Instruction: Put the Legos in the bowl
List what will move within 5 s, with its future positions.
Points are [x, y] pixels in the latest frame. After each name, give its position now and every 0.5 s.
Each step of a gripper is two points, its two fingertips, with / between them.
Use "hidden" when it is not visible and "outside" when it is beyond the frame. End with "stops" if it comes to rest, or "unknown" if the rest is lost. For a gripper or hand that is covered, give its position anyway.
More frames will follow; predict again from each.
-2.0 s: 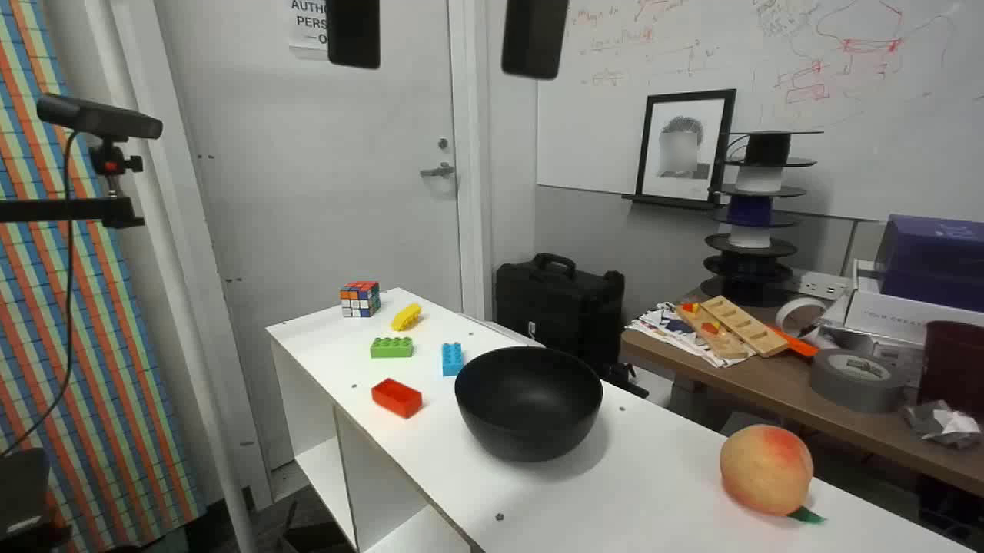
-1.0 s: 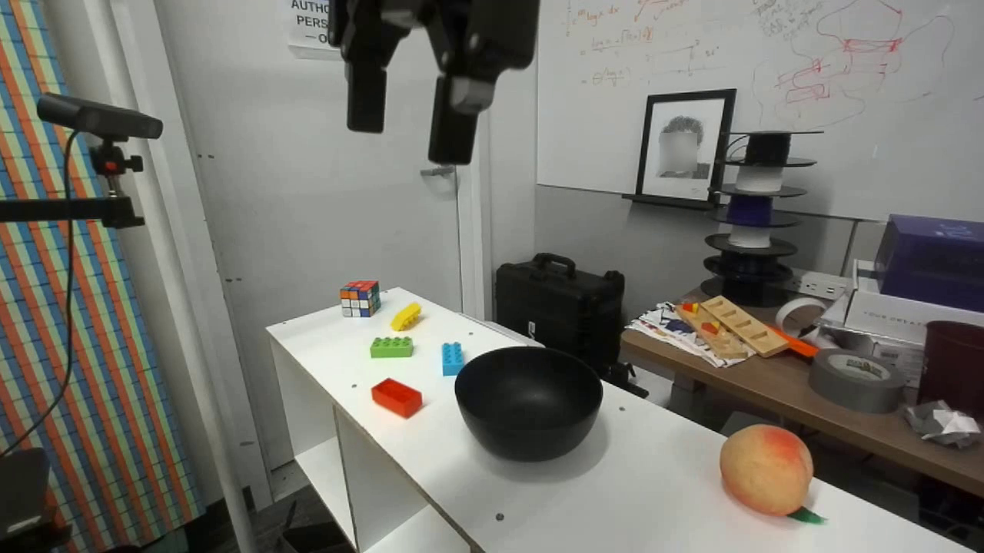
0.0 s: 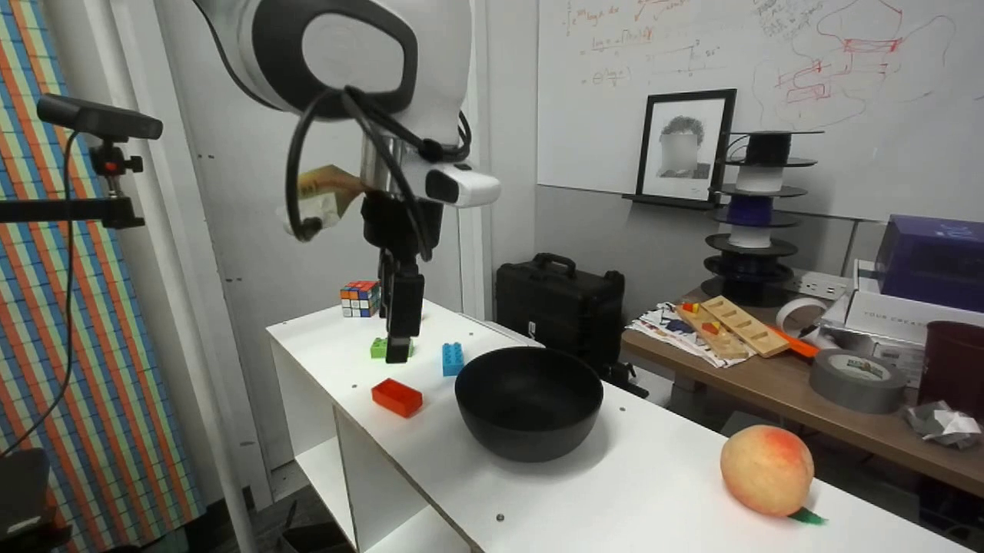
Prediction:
red Lego brick: [397, 398] [397, 398] [396, 398] [396, 396] [400, 394] [415, 371] [452, 329] [500, 338] [512, 389] [518, 416] [518, 416]
gripper: [396, 360]/[388, 320] [411, 396]/[411, 352] [412, 410]/[416, 366] [387, 420]/[395, 378] [392, 413]/[399, 381] [403, 402]/[409, 369] [437, 330]/[442, 297] [498, 366]/[498, 329] [501, 374]/[490, 333] [473, 329]/[441, 306] [441, 331]/[396, 324]

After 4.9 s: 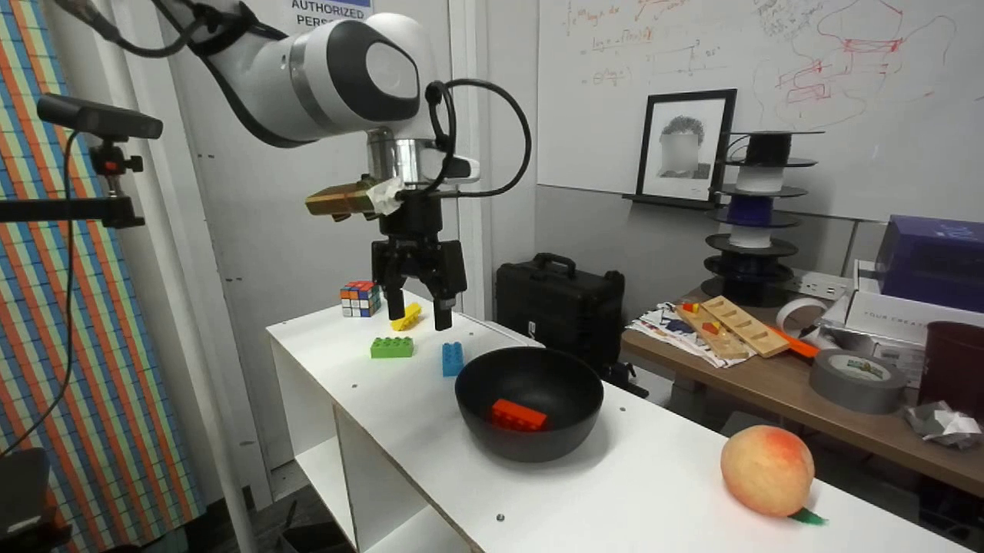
blue Lego brick: [452, 359] [452, 359] [452, 359] [452, 359] [452, 359] [454, 356] [462, 341] [471, 327] [486, 337] [506, 370] [527, 403]
gripper: [443, 329]/[400, 320] [468, 338]/[413, 344] [498, 324]/[442, 340] [483, 329]/[429, 341] [482, 357]/[427, 363] [470, 372]/[420, 377] [461, 371]/[438, 374] [471, 361]/[448, 366] [513, 309]/[486, 314] [541, 345]/[509, 348] [547, 368]/[481, 368]

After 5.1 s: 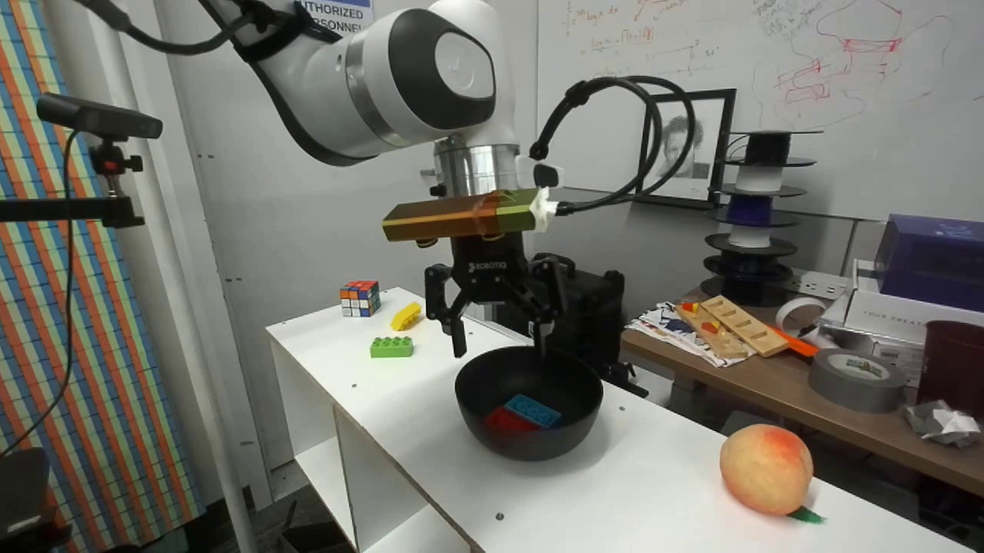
gripper: [537, 358]/[464, 357] [420, 309]/[368, 306] [378, 328]/[348, 316] [383, 352]/[370, 327] [377, 361]/[370, 332] [398, 341]/[388, 317] [400, 340]/[389, 317] [400, 340]/[389, 317] [391, 356]/[381, 332] [390, 360]/[385, 347] [391, 353]/[388, 343]

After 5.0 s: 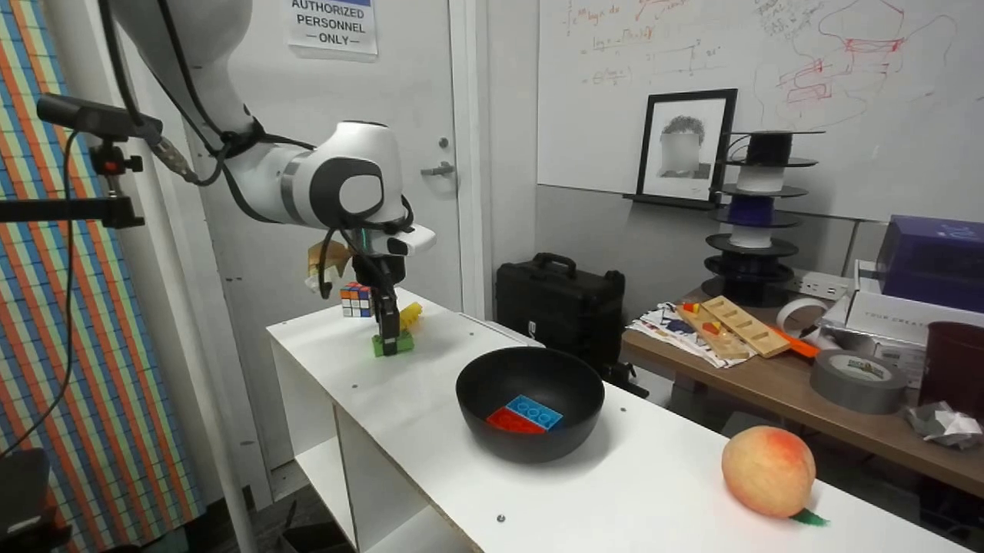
green Lego brick: [394, 344] [421, 343] [432, 304] [429, 289] [451, 308] [479, 336] [494, 344] [492, 322] [513, 389] [521, 399] [521, 399]
gripper: [391, 353]/[388, 343] [417, 358]/[418, 344] [427, 319]/[429, 302] [417, 290]/[421, 273] [441, 340]/[450, 320] [466, 364]/[477, 345] [476, 372]/[496, 340] [467, 354]/[494, 313] [464, 363]/[493, 321] [448, 339]/[468, 300] [364, 279]/[370, 257]

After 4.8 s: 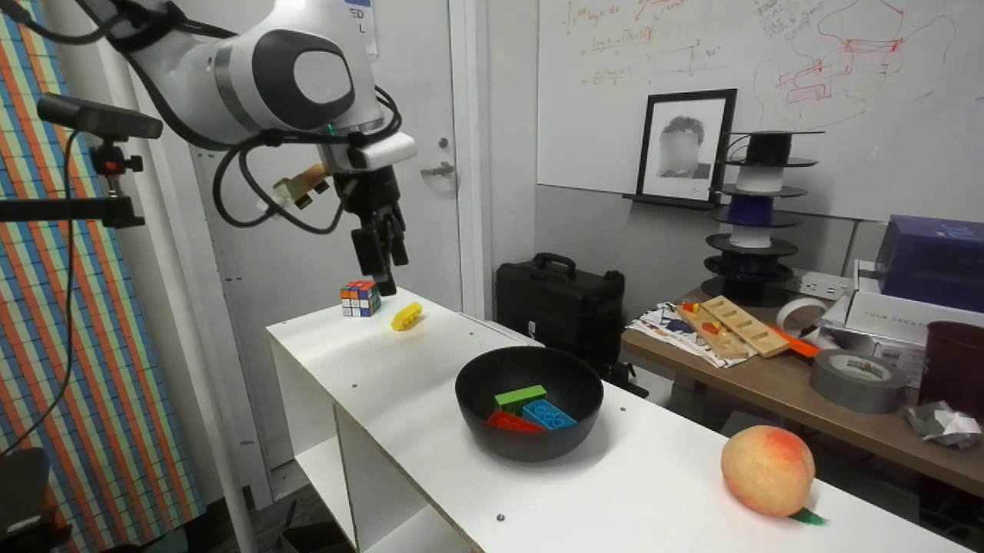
yellow Lego brick: [406, 316] [406, 316] [406, 316] [406, 316] [415, 314] [418, 313] [418, 313] [416, 313] [424, 310] [436, 307] [437, 291]
gripper: [391, 294]/[402, 267] [365, 294]/[359, 277] [406, 324]/[380, 314] [435, 308]/[397, 311] [450, 306]/[408, 317] [448, 312]/[407, 325] [438, 317]/[413, 325] [429, 316]/[417, 320] [429, 320]/[417, 320] [451, 315]/[440, 311] [462, 305]/[455, 296]

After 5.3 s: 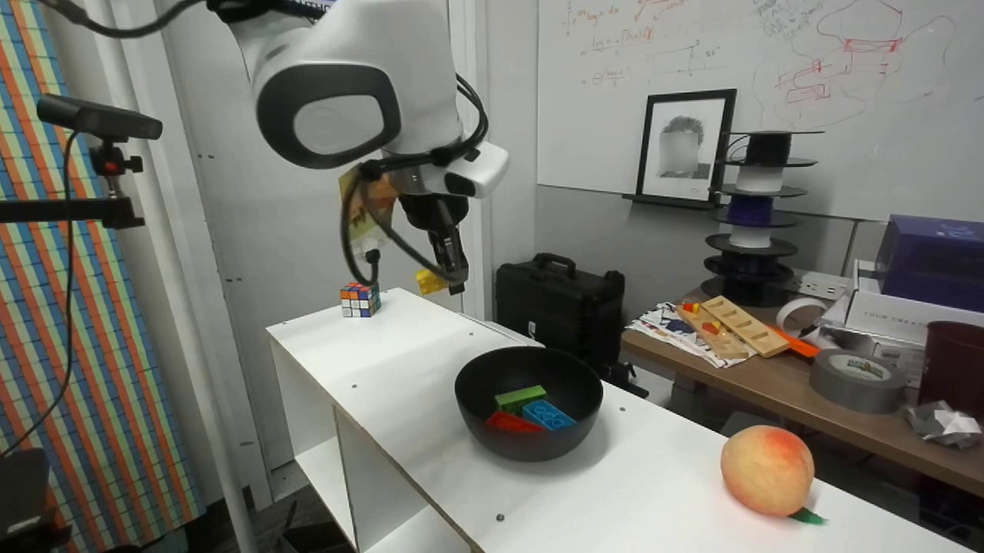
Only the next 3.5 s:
yellow Lego brick: [435, 280] [465, 277] [496, 275] [504, 319] [520, 414] stops
gripper: [457, 292]/[452, 281] [443, 316]/[448, 297] [497, 311]/[504, 289] [503, 348]/[506, 329] [522, 404]/[526, 370] [459, 339]/[458, 292] [341, 319]/[326, 291] [309, 305]/[290, 282]

